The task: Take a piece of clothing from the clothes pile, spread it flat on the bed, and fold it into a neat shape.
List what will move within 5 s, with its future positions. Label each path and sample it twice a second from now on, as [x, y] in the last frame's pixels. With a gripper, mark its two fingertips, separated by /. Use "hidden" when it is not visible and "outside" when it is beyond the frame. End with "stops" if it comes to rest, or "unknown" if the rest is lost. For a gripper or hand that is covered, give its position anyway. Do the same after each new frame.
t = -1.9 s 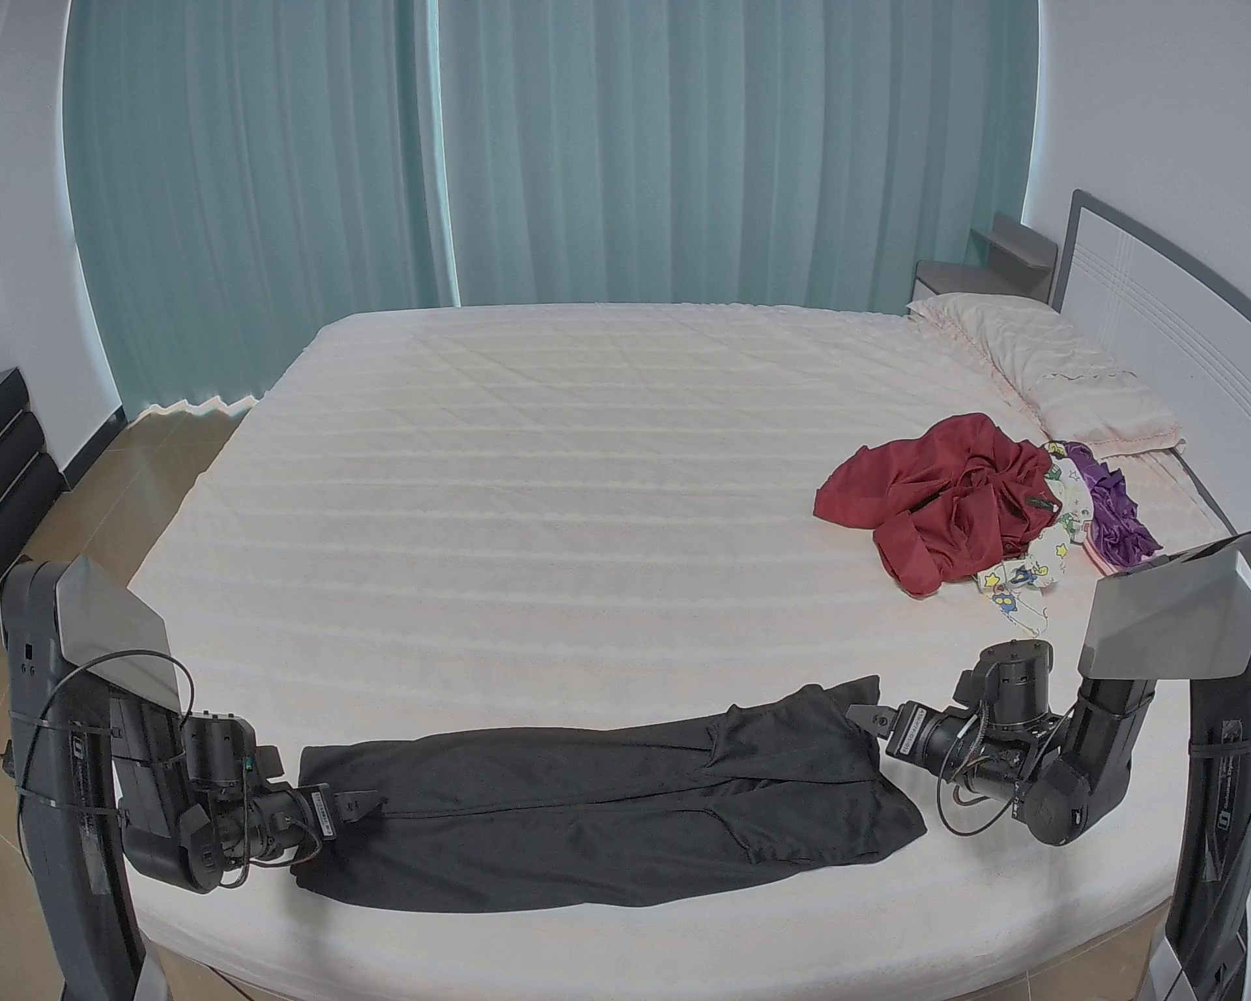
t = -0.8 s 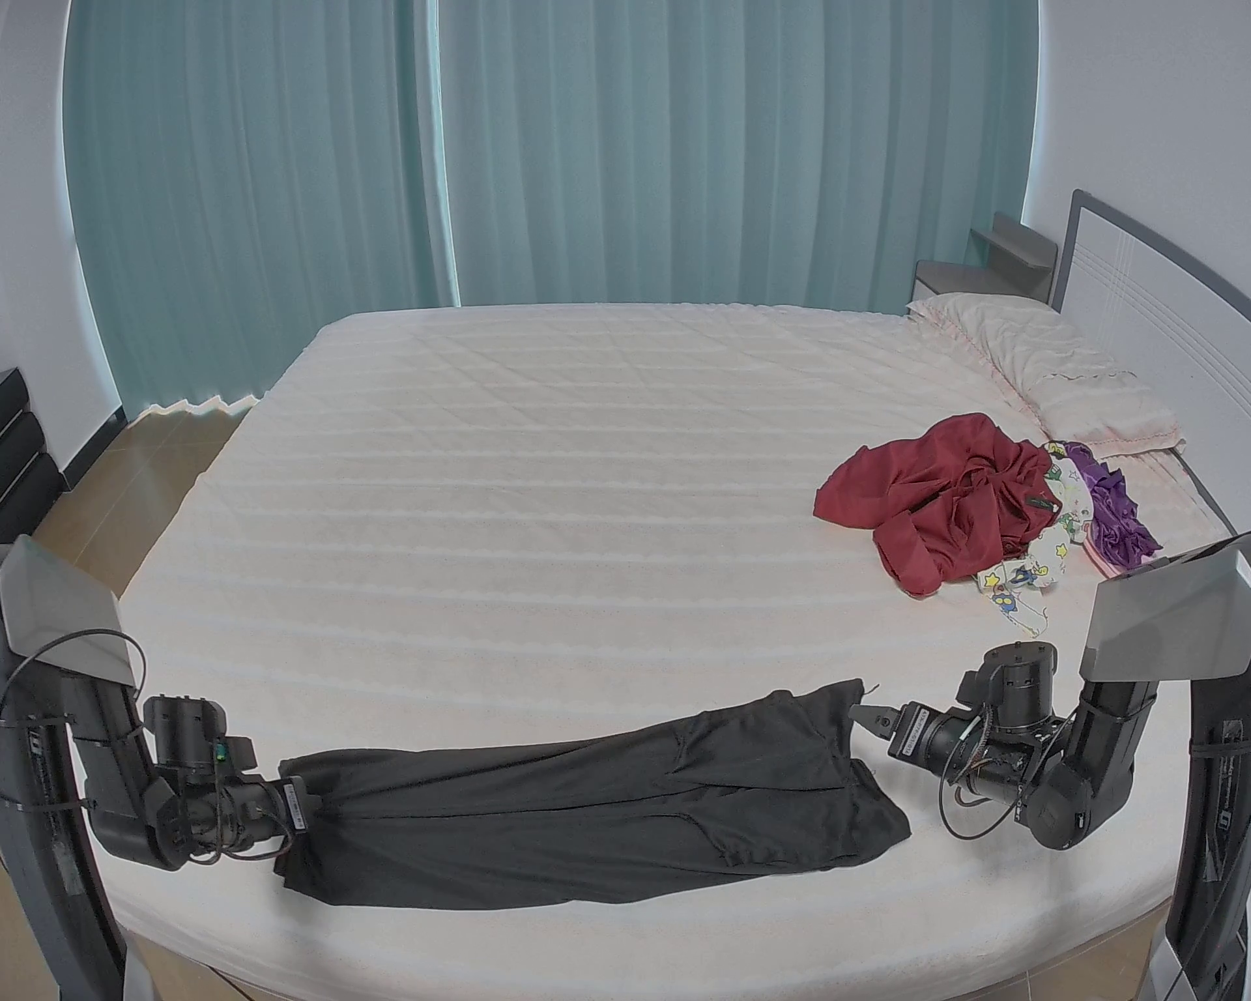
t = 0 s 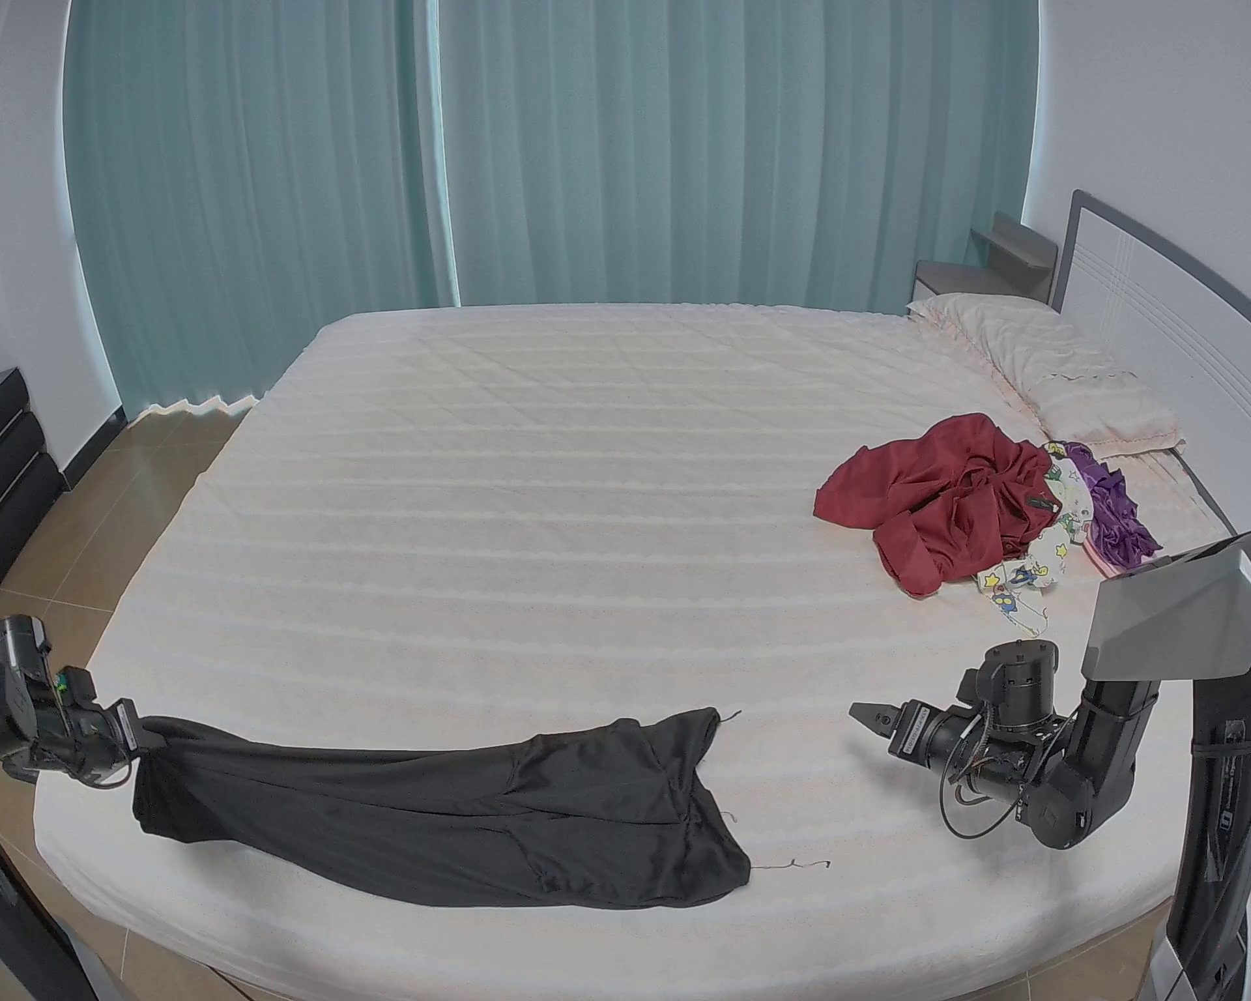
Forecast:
black trousers: [465, 815] [483, 817] [510, 819] [538, 821] [565, 823] [565, 820] [585, 813] [610, 804] [635, 796] stops
robot's left gripper: [161, 748]/[165, 745] [229, 721]/[235, 719] [440, 750]/[449, 748] [592, 775]/[602, 774] [582, 789]/[686, 760] [483, 841]/[582, 800] [448, 904]/[526, 857] [416, 910]/[482, 857] stops
robot's right gripper: [856, 706]/[918, 732] [855, 705]/[917, 731] [854, 703]/[917, 728] [851, 702]/[914, 727] [848, 704]/[912, 729] [834, 714]/[899, 736] [742, 753]/[821, 757] [668, 750]/[757, 731] [654, 754]/[743, 734] [655, 769]/[745, 752] [652, 768]/[740, 759]

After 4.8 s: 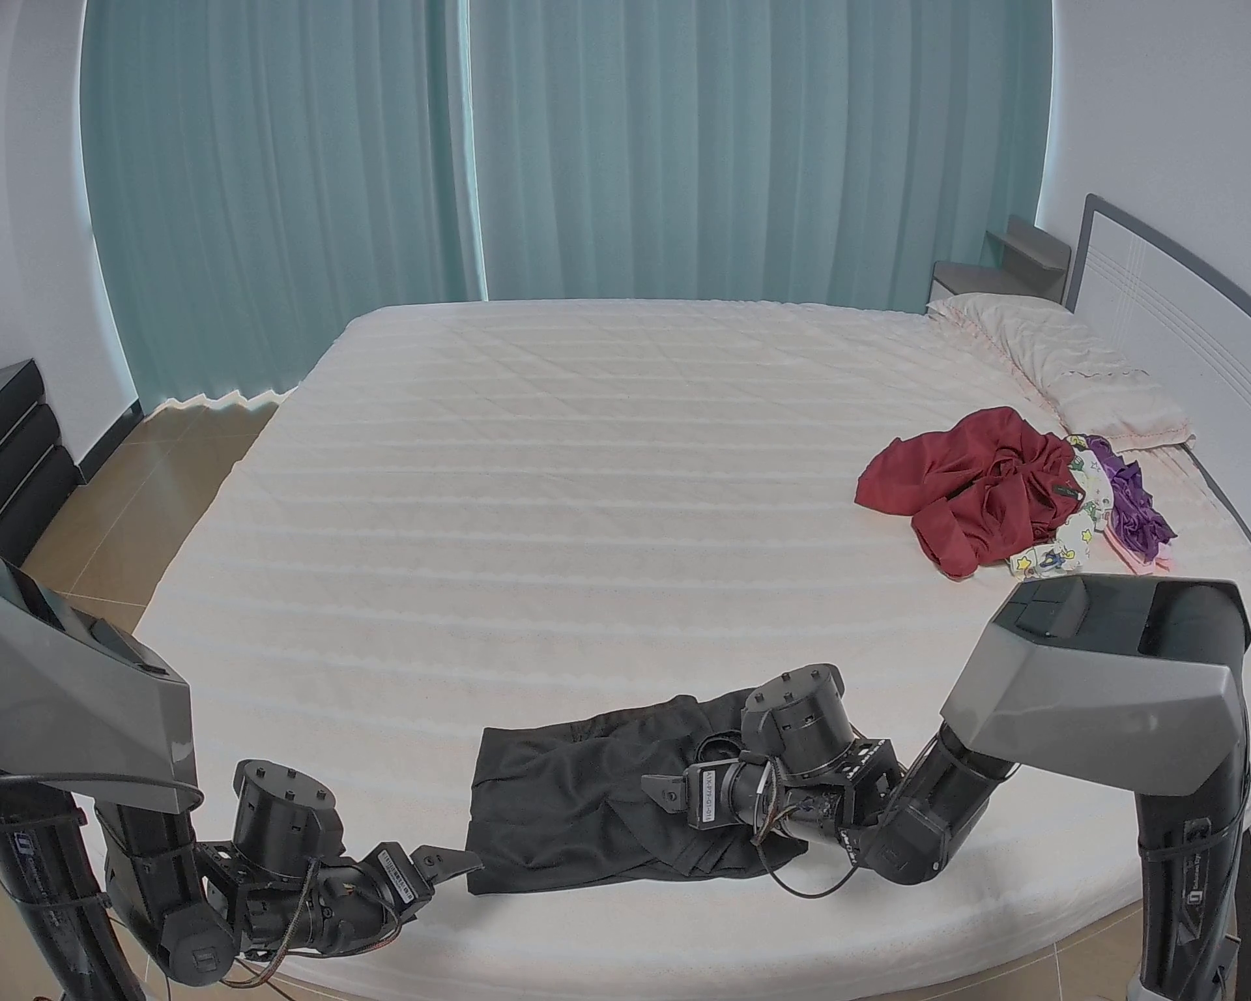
robot's right gripper: [651, 774]/[740, 763] [690, 749]/[730, 747] [743, 711]/[747, 712] [750, 676]/[754, 677] [719, 664]/[790, 684] [703, 740]/[783, 748] [676, 815]/[759, 805] [647, 814]/[730, 801] [707, 813]/[712, 812] [759, 809]/[763, 808] [801, 826]/[805, 824]

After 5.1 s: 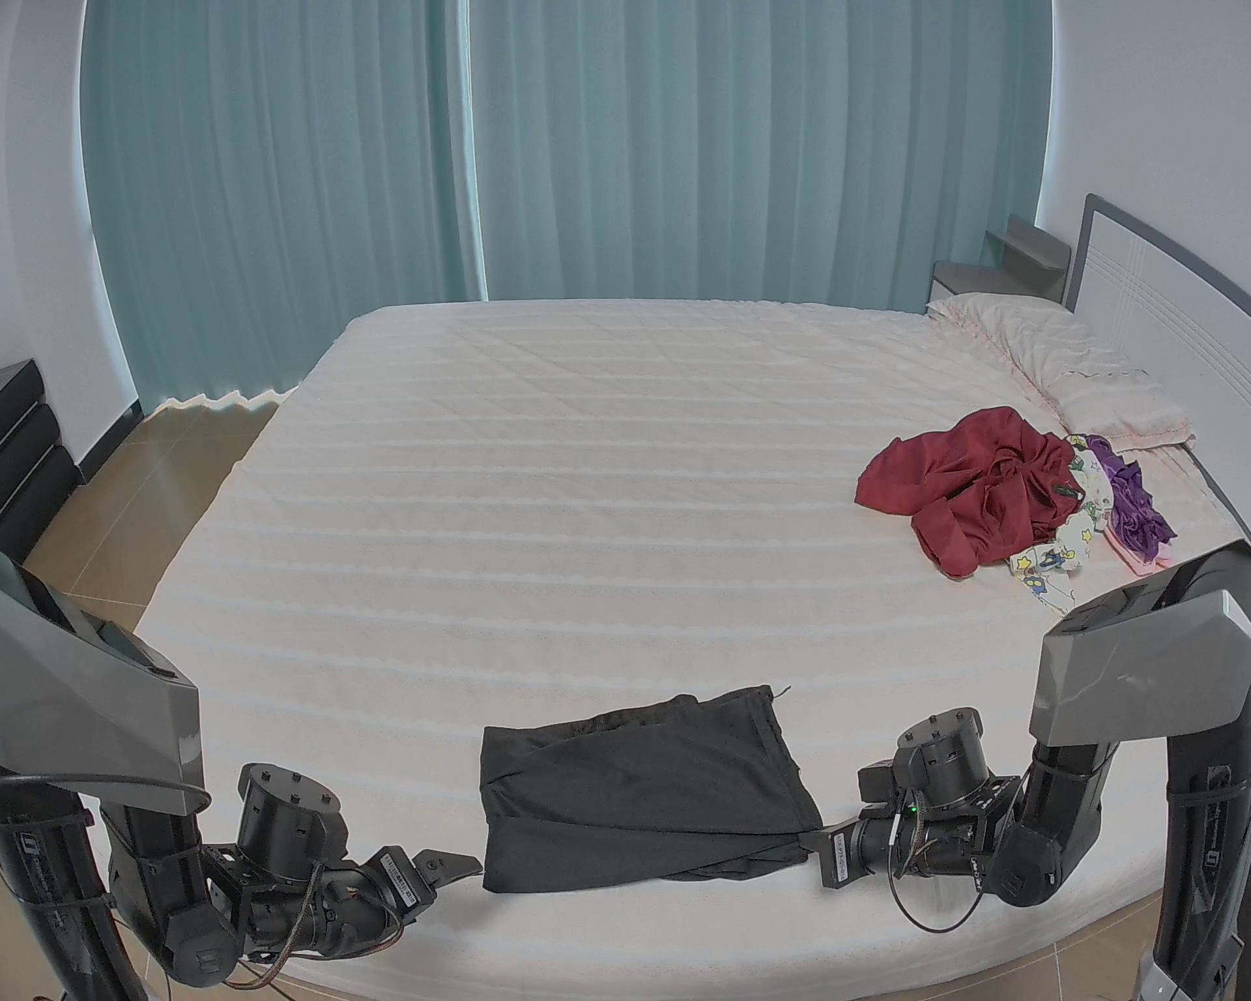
black trousers: [647, 796] [647, 796] [647, 796] [647, 796] [652, 793] [654, 792] [655, 792] [655, 800] [655, 819] [655, 831] [655, 831]
robot's left gripper: [411, 916]/[476, 866] [411, 916]/[476, 866] [411, 916]/[476, 866] [411, 916]/[476, 867] [411, 916]/[476, 867] [411, 916]/[476, 867] [411, 916]/[476, 867] [405, 915]/[472, 866] [414, 884]/[479, 833] [436, 859]/[515, 829] [467, 840]/[549, 820]
robot's right gripper: [804, 834]/[808, 832] [768, 824]/[843, 799] [719, 705]/[792, 713] [727, 709]/[762, 715] [757, 695]/[762, 696] [765, 688]/[769, 689] [738, 686]/[788, 701] [755, 726]/[830, 743] [753, 765]/[828, 777] [747, 780]/[821, 779] [730, 808]/[804, 802]

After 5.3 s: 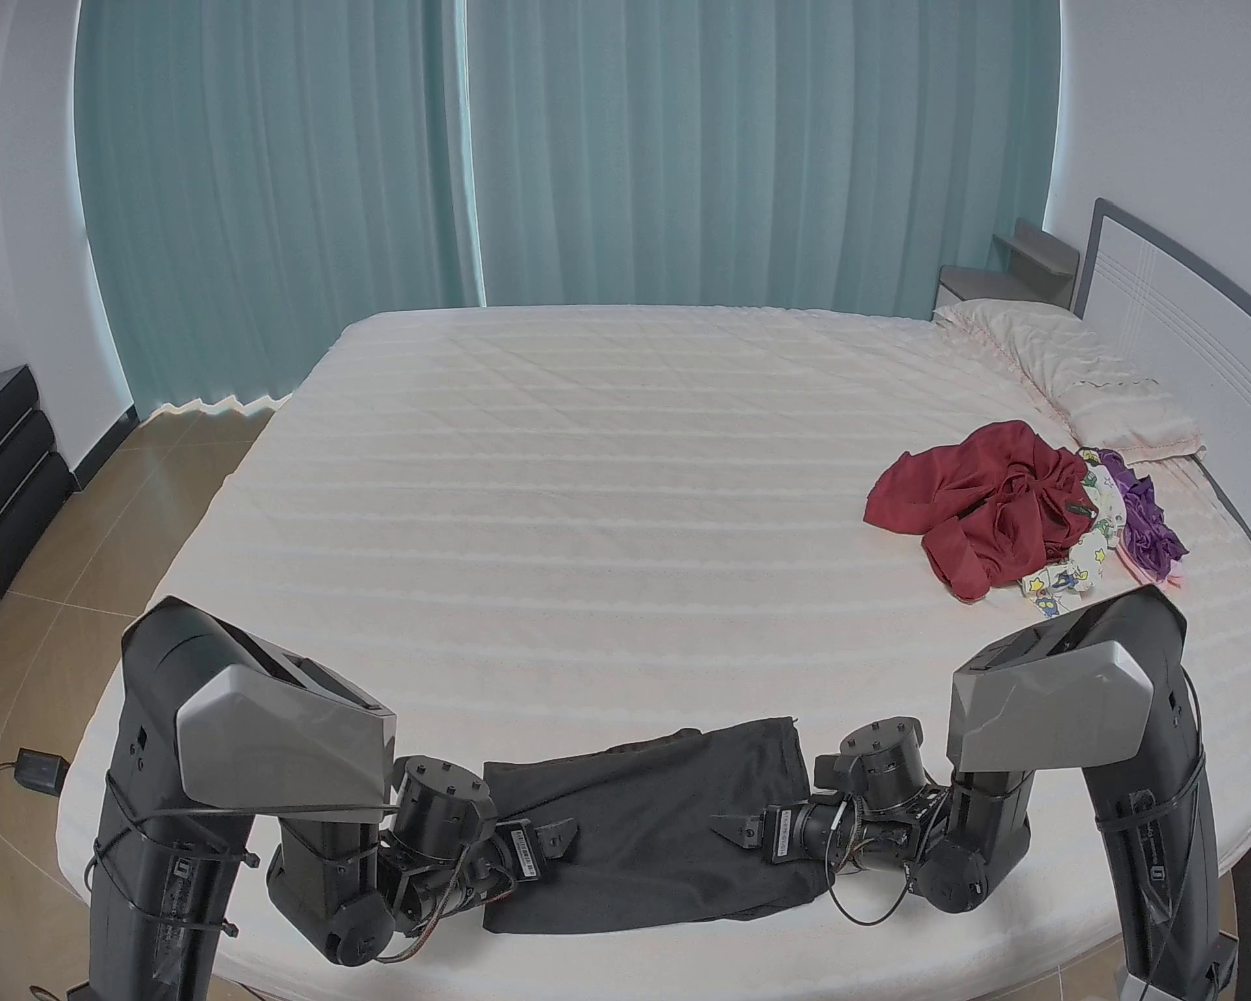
robot's left gripper: [482, 836]/[567, 822] [494, 840]/[580, 828] [529, 834]/[546, 832] [533, 834]/[540, 832] [534, 831]/[541, 830] [537, 837]/[544, 836] [543, 838]/[551, 836] [544, 841]/[552, 840] [503, 881]/[546, 876] [443, 854]/[528, 836] [446, 850]/[521, 833]
robot's right gripper: [716, 816]/[789, 808] [708, 820]/[783, 813] [733, 819]/[761, 816] [743, 812]/[750, 811] [748, 807]/[754, 807] [752, 805]/[759, 805] [756, 803]/[762, 803] [758, 801]/[765, 801] [733, 810]/[783, 807] [749, 765]/[819, 767] [753, 755]/[821, 761]

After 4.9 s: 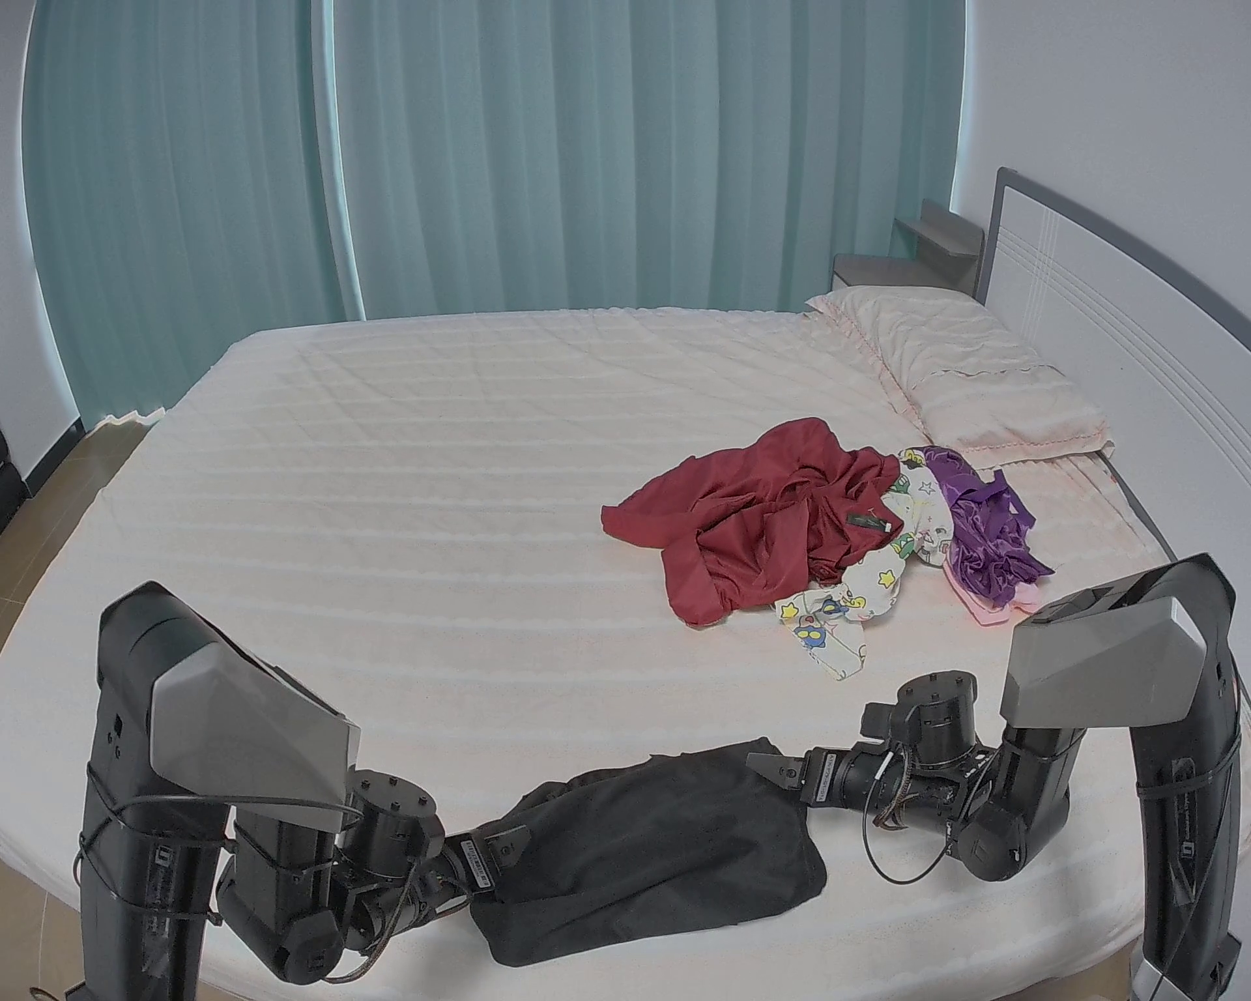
black trousers: [651, 850] [644, 844] [637, 837] [633, 832] [632, 831] [631, 815] [629, 782] [629, 767] stops
robot's left gripper: [438, 849]/[521, 830] [477, 801]/[482, 799] [467, 772]/[472, 770] [459, 763]/[464, 760] [425, 783]/[494, 752] [430, 818]/[505, 786] [437, 822]/[513, 791] [436, 819]/[511, 788] [448, 819]/[522, 789] [485, 813]/[506, 805] [492, 830]/[496, 829]
robot's right gripper: [754, 754]/[822, 759] [741, 745]/[807, 761] [750, 749]/[754, 750] [758, 722]/[762, 724] [730, 718]/[797, 736] [767, 761]/[838, 775] [741, 788]/[813, 795] [769, 791]/[778, 792] [787, 800]/[791, 800] stops

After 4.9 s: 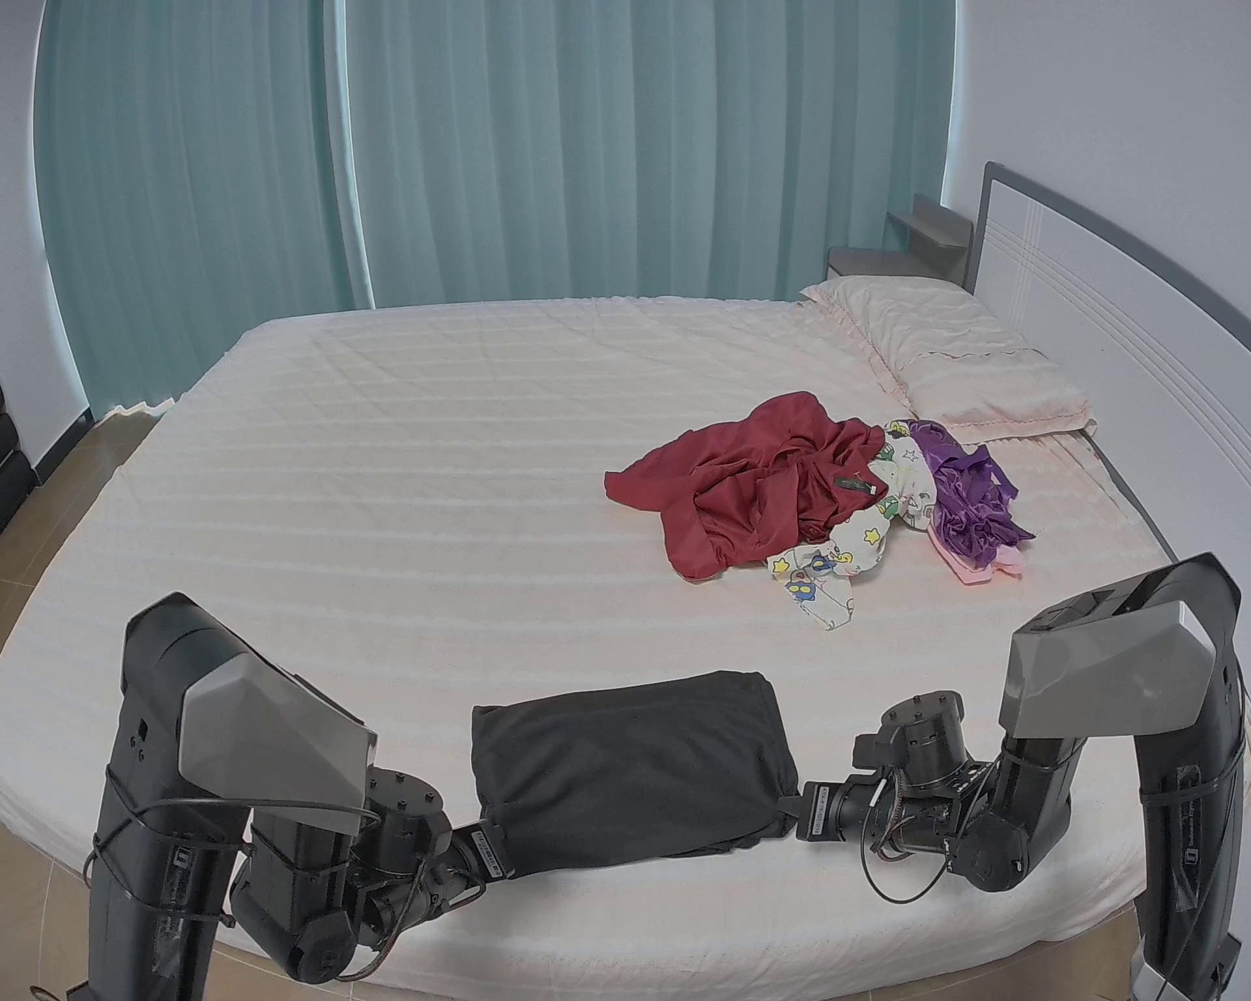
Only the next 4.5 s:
robot's left gripper: [492, 831]/[497, 830] [483, 831]/[488, 830] [446, 851]/[524, 830] [441, 843]/[514, 815] [441, 842]/[514, 814] [441, 842]/[515, 813] [438, 833]/[511, 802] [366, 747]/[440, 707] [188, 656]/[261, 613] [67, 716]/[125, 688]
robot's right gripper: [783, 799]/[787, 799] [785, 805]/[789, 805] [751, 762]/[820, 770] [740, 702]/[806, 721] [772, 705]/[776, 706] [776, 696]/[780, 698] [767, 665]/[830, 693] [921, 596]/[981, 629] [1079, 562]/[1130, 588] [1148, 716]/[1193, 714]

